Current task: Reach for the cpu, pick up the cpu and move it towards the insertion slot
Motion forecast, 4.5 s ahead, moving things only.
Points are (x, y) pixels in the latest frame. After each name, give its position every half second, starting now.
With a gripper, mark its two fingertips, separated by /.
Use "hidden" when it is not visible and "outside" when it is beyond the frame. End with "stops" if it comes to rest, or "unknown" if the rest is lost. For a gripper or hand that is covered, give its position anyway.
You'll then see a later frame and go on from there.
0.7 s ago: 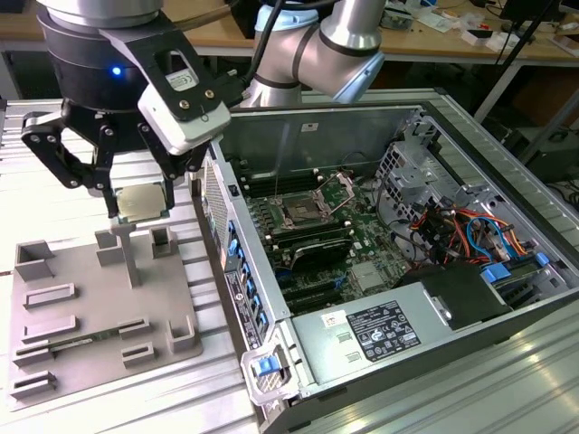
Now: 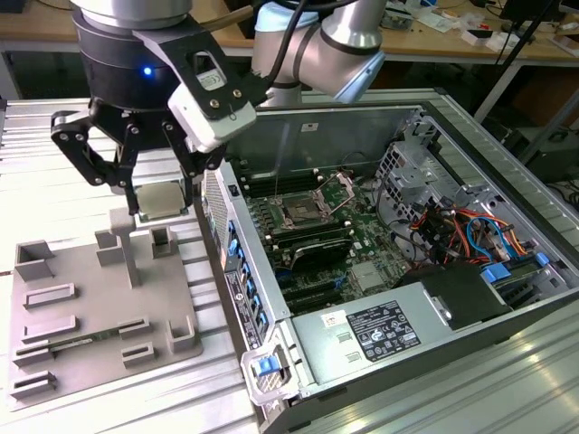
square silver CPU: (161, 201) (177, 199) (194, 197) (210, 195) (235, 192) (255, 190) (274, 188) (288, 186) (297, 184) (299, 184)
gripper: (185, 205)/(139, 213) (196, 203)/(151, 211) (212, 201)/(169, 209) (231, 199)/(190, 206) (255, 196)/(216, 203) (273, 194)/(235, 201) (288, 192)/(252, 199) (301, 190)/(266, 197) (311, 189)/(277, 195) (313, 188)/(279, 195)

